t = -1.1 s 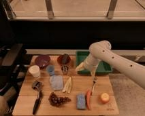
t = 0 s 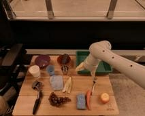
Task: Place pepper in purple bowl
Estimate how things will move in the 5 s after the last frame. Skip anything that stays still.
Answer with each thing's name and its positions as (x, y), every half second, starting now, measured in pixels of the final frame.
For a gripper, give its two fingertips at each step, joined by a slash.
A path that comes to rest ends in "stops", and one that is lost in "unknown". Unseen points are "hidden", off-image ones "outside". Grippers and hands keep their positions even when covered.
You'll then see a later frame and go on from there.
red-orange chili pepper: (88, 99) (88, 99) (88, 99) (88, 99) (88, 99) (88, 99) (89, 100) (90, 100) (88, 96) (90, 87) (90, 81)
robot's right gripper: (93, 77)/(77, 71) (93, 77)/(77, 71) (93, 77)/(77, 71) (92, 80)/(76, 76) (96, 90)/(81, 82) (96, 96)/(83, 87) (94, 98)/(84, 91) (90, 94)/(88, 93) (90, 93)/(89, 92) (92, 82)/(91, 81) (90, 68)/(90, 68)

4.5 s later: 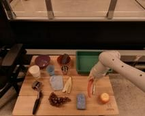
red-orange chili pepper: (90, 87) (90, 81) (89, 74) (83, 66) (71, 58) (70, 58) (63, 55) (54, 52) (52, 52) (46, 51) (41, 51)
robot's right gripper: (92, 82)/(91, 81) (90, 68)/(90, 68) (91, 68)/(90, 68) (86, 60)/(85, 60) (74, 52)/(73, 52) (74, 52)/(73, 52) (64, 49)/(63, 49) (57, 47)/(56, 47) (56, 47)/(55, 47) (47, 44)/(46, 44) (44, 45)/(40, 44)

